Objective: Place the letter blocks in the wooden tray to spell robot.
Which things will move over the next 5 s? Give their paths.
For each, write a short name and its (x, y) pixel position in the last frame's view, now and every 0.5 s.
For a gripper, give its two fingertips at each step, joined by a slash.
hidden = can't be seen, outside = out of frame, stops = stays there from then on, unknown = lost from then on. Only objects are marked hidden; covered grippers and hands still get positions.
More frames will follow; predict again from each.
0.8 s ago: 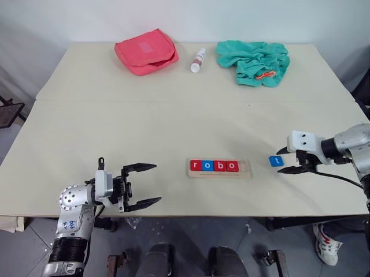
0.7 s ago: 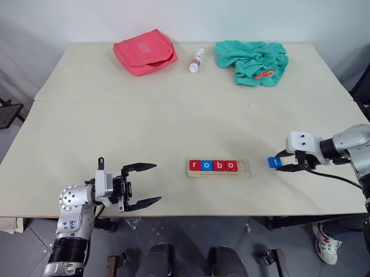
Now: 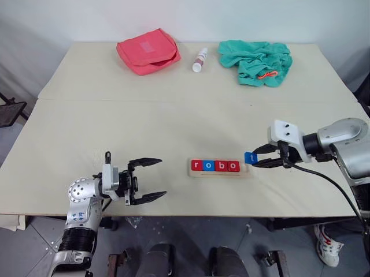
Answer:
blue letter t block: (251, 158) (248, 165) (245, 166) (243, 166) (241, 166) (239, 166) stops
right gripper: (252, 152)/(252, 165) (249, 159)/(249, 171) (245, 160)/(246, 173) (241, 153)/(243, 177) (243, 157)/(244, 171) (244, 162)/(244, 166) (243, 162)/(243, 164) (239, 162)/(239, 164) (246, 164)/(246, 165) stops

